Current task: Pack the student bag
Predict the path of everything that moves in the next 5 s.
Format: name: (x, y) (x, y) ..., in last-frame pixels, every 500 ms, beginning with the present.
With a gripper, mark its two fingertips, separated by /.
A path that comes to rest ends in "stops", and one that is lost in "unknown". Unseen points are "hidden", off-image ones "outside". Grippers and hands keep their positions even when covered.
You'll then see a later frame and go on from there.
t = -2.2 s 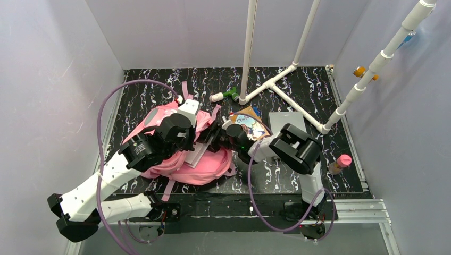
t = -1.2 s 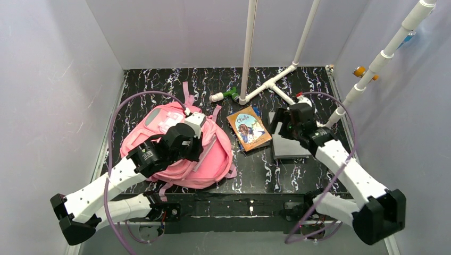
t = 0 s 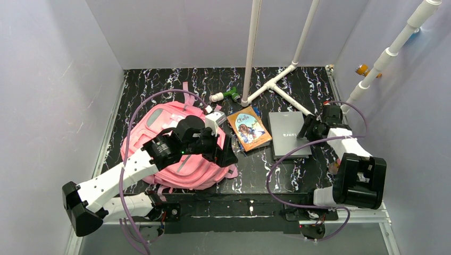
grey ianra book: (290, 135) (286, 135) (283, 137) (283, 137) (283, 137) (281, 137) (275, 129) (273, 125) (273, 122) (273, 120) (276, 120)
orange Othello book: (249, 128) (246, 128) (245, 128) (245, 128) (245, 128) (242, 128) (238, 126) stops
robot's left gripper: (223, 150)/(237, 161) (225, 150)/(238, 161) (227, 150)/(241, 160) (231, 146)/(246, 153) (242, 149)/(258, 153) (254, 149)/(270, 152) (252, 144)/(267, 152) (263, 145)/(274, 164) (268, 141)/(281, 155) (266, 132)/(278, 142) (270, 136)/(271, 138)
robot's right gripper: (298, 136)/(311, 142) (304, 140)/(305, 140) (298, 141)/(298, 141) (297, 140)/(297, 140) (294, 141)/(308, 151) (296, 147)/(301, 151) (296, 143)/(296, 143) (288, 134)/(288, 134) (286, 132)/(286, 132) (286, 131)/(286, 131) (290, 111)/(299, 120)

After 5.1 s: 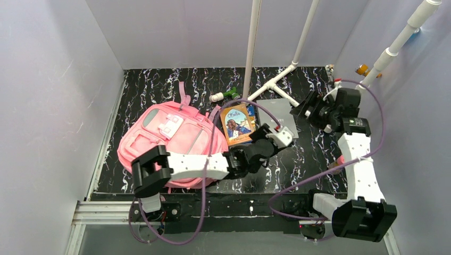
grey ianra book: (276, 120) (276, 120) (275, 119) (274, 119) (274, 119) (274, 120) (274, 120) (276, 119) (272, 117) (244, 122) (242, 144)
robot's left gripper: (265, 127)/(274, 137) (242, 138)/(257, 150) (241, 139)/(257, 152) (241, 139)/(258, 153) (254, 134)/(267, 151) (267, 129)/(274, 145) (273, 124)/(278, 139) (275, 124)/(277, 130) (261, 120)/(266, 127) (224, 121)/(229, 124) (225, 139)/(227, 141)
robot's right gripper: (291, 110)/(305, 119) (290, 131)/(298, 141) (293, 131)/(297, 137) (292, 133)/(292, 133) (292, 132)/(292, 132) (291, 133)/(291, 133) (291, 132)/(291, 132) (292, 122)/(296, 130) (291, 100)/(306, 106) (271, 113)/(287, 116) (242, 136)/(251, 127)

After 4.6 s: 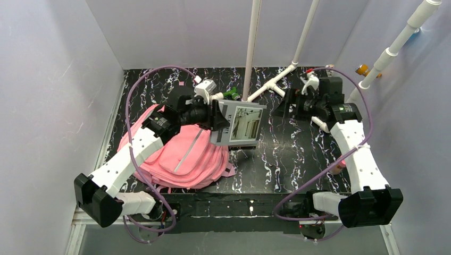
grey ianra book: (238, 123) (242, 147) (246, 161) (245, 166) (234, 155) (239, 117) (235, 109) (234, 110) (223, 115) (228, 134) (230, 138)
robot's left gripper: (224, 121)/(229, 124) (225, 138)/(227, 141) (228, 151)/(229, 154) (227, 151)/(229, 156) (185, 114)/(200, 115) (203, 127)/(211, 122) (216, 119)/(222, 116) (222, 120)/(223, 118) (212, 125)/(213, 123) (215, 140)/(215, 138) (217, 141)/(217, 140)
robot's right gripper: (272, 113)/(288, 115) (242, 136)/(252, 127) (235, 153)/(235, 147) (236, 155)/(235, 152) (229, 138)/(232, 139) (250, 99)/(249, 104) (247, 99)/(245, 104) (248, 100)/(247, 106) (250, 122)/(260, 125) (253, 133)/(254, 139) (247, 142)/(244, 146)

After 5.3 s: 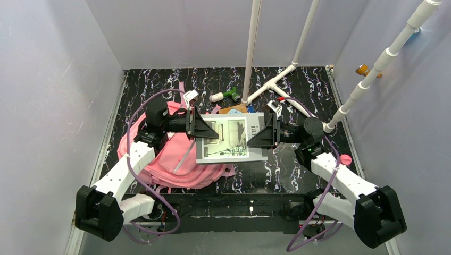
pink backpack: (173, 145) (173, 145) (173, 145) (173, 145) (173, 145) (173, 145) (173, 145) (178, 146) (179, 147) stops
grey ianra book: (231, 138) (233, 136) (237, 134) (267, 128) (273, 134) (271, 138) (268, 141) (257, 133) (240, 138) (222, 145) (213, 147)
robot's left gripper: (218, 140)/(217, 139) (217, 140)/(217, 140) (213, 134)/(219, 132) (194, 146)/(210, 149) (206, 162)/(219, 169) (209, 162)/(215, 167) (209, 160)/(209, 160) (196, 141)/(196, 141) (197, 137)/(197, 137) (199, 139)/(199, 139) (206, 141)/(206, 141)
robot's right gripper: (247, 142)/(243, 146) (247, 143)/(244, 146) (252, 138)/(251, 141) (274, 131)/(280, 136) (279, 138)/(286, 141) (276, 142)/(283, 145) (274, 144)/(280, 148) (265, 135)/(268, 139) (245, 149)/(247, 154) (229, 148)/(232, 153) (211, 146)/(215, 151)

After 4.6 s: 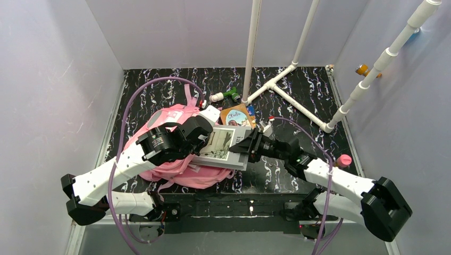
pink backpack: (180, 147) (183, 147) (185, 148) (187, 149) (187, 149) (188, 149) (189, 149) (186, 149) (188, 147) (191, 145) (191, 145)
grey ianra book: (219, 147) (212, 147) (205, 147) (202, 147) (197, 148) (192, 148) (192, 148) (191, 147) (192, 144) (194, 141) (194, 141)
robot's left gripper: (199, 139)/(199, 139) (206, 141)/(206, 141) (207, 141)/(207, 141) (208, 141)/(208, 141) (211, 143)/(211, 143) (215, 144)/(215, 144) (216, 145)/(216, 145) (216, 145)/(216, 145) (216, 129)/(216, 129) (216, 132)/(216, 132) (217, 133)/(217, 133)
robot's right gripper: (229, 148)/(232, 153) (212, 146)/(216, 151) (202, 148)/(211, 155) (220, 158)/(231, 162) (217, 161)/(221, 162) (202, 161)/(206, 162) (209, 149)/(213, 150) (217, 143)/(227, 144) (219, 171)/(232, 165) (193, 186)/(203, 178) (188, 186)/(201, 176)

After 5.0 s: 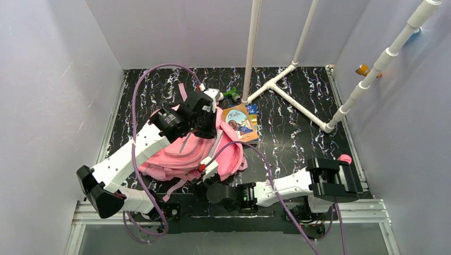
robot's left gripper: (217, 133)/(217, 133) (218, 130)/(218, 130) (220, 131)/(220, 131) (220, 131)/(220, 131) (219, 132)/(219, 132) (213, 129)/(221, 131) (178, 145)/(196, 147) (173, 162)/(185, 161) (173, 163)/(182, 161) (172, 162)/(176, 160) (166, 165)/(179, 160)
robot's right gripper: (189, 185)/(201, 175) (188, 186)/(198, 179) (190, 180)/(198, 175) (185, 174)/(193, 172) (189, 172)/(190, 171) (193, 175)/(194, 175) (195, 178)/(196, 178) (197, 180)/(197, 180) (208, 181)/(208, 181) (225, 179)/(225, 179) (235, 174)/(235, 174)

